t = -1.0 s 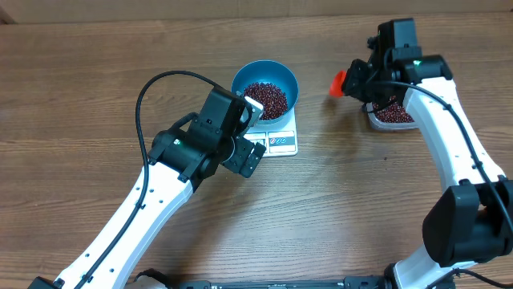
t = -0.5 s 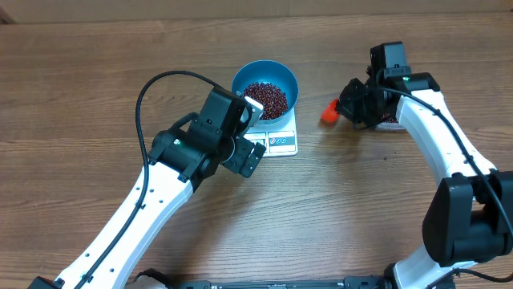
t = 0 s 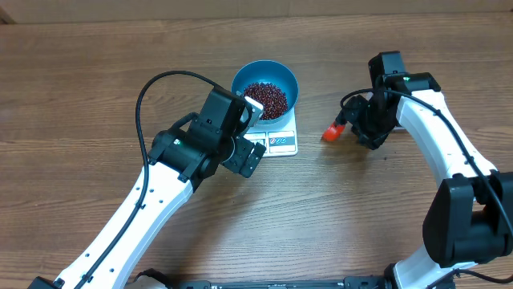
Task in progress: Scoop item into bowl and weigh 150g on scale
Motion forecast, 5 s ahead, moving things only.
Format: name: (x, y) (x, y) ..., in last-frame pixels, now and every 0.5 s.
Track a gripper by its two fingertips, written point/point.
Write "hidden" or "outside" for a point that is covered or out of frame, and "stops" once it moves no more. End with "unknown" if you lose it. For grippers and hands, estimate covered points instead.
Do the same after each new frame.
orange scoop with blue handle tip: (340, 130) (343, 140) (345, 146) stops
robot's left gripper: (220, 129)/(256, 152) (220, 129)/(256, 152) (220, 129)/(256, 152) (220, 129)/(256, 152) (220, 129)/(256, 152) (220, 129)/(256, 152) (220, 130)/(256, 152) (219, 130)/(256, 152) (219, 130)/(256, 152) (220, 130)/(256, 152) (157, 130)/(208, 148)
robot's right gripper: (340, 127)/(360, 142) (351, 140)/(380, 157) (355, 139)/(390, 150) (348, 148)/(389, 150) (347, 148)/(387, 150) (353, 142)/(395, 139) (341, 163)/(379, 149) (345, 172)/(383, 158) stops

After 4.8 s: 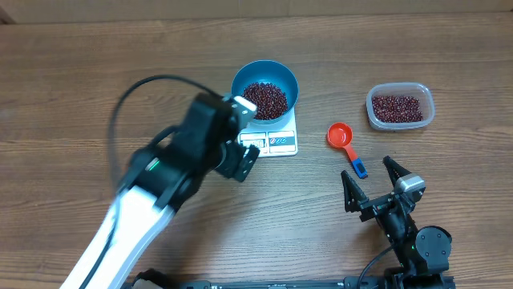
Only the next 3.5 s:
robot's left gripper: (211, 126)/(251, 150) (115, 185)/(168, 186) (157, 175)/(195, 180) (171, 172)/(207, 179) stops

